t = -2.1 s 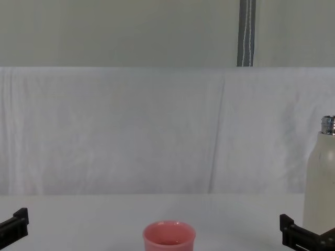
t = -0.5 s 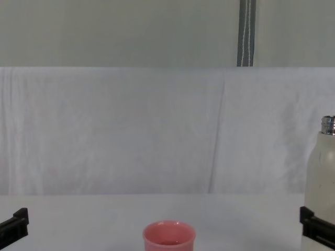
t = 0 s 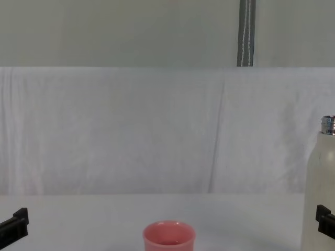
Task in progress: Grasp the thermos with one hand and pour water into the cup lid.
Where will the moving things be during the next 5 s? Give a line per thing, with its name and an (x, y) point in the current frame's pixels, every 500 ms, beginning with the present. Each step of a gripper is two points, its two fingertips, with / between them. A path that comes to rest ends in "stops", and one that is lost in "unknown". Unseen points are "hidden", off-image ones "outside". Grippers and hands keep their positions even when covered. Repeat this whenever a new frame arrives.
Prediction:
cream thermos bottle: (325, 193) (324, 193) (322, 192) (324, 192) (324, 192) (324, 192) (323, 191) (324, 171) (319, 156) (300, 140) (270, 141)
robot's right gripper: (318, 205)/outside (316, 207)/outside (305, 204)/outside (308, 199)/outside (305, 194)/outside (304, 194)/outside (305, 193)/outside (302, 168)/outside (303, 156)/outside (279, 149)/(318, 122) (247, 157)/(280, 117)

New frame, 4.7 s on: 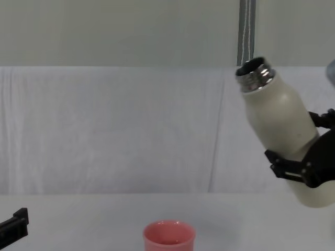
cream thermos bottle: (289, 135) (257, 146) (241, 171) (236, 187) (238, 194) (240, 196) (241, 198) (243, 199) (242, 201) (243, 202) (250, 199)
robot's right gripper: (267, 149)/(304, 116) (235, 164)/(265, 121) (223, 191)/(247, 144) (223, 208)/(244, 160) (229, 216)/(247, 167) (235, 219)/(249, 170) (240, 216)/(253, 166) (237, 221)/(246, 171) (236, 223)/(244, 172) (238, 224)/(244, 173) (244, 221)/(249, 171)

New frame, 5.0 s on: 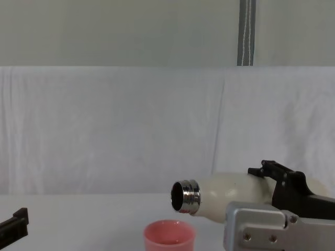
cream thermos bottle: (250, 199) (249, 198) (248, 196) (248, 193) (248, 190) (248, 187) (247, 184) (248, 183) (248, 181) (249, 179) (250, 178)
robot's right gripper: (244, 221)/(249, 171) (244, 219)/(247, 170) (243, 217)/(245, 168) (244, 214)/(245, 165) (245, 211)/(245, 162) (245, 208)/(244, 159) (244, 205)/(243, 156) (244, 203)/(244, 154) (245, 202)/(244, 153) (246, 201)/(245, 152) (246, 199)/(245, 151)

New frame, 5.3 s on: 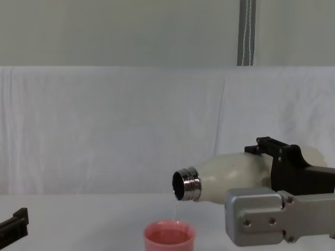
cream thermos bottle: (250, 177) (249, 173) (255, 165) (266, 155) (277, 144) (292, 157) (302, 176) (306, 188) (307, 193) (308, 199) (308, 200)
robot's right gripper: (247, 198)/(246, 150) (248, 198)/(247, 149) (238, 179)/(251, 131) (239, 161)/(266, 119) (250, 151)/(287, 123) (266, 157)/(308, 145) (278, 178)/(321, 171) (283, 190)/(326, 185) (283, 197)/(326, 190) (282, 201)/(325, 195) (283, 200)/(326, 194)

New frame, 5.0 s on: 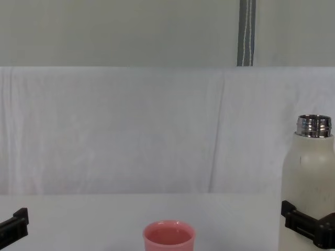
robot's right gripper: (283, 200)/(326, 194) (282, 201)/(327, 194) (286, 199)/(332, 195) (289, 200)/outside (290, 203)/outside (296, 206)/outside (303, 214)/outside (296, 234)/outside outside/(333, 240) outside/(321, 238) (267, 250)/(314, 237)

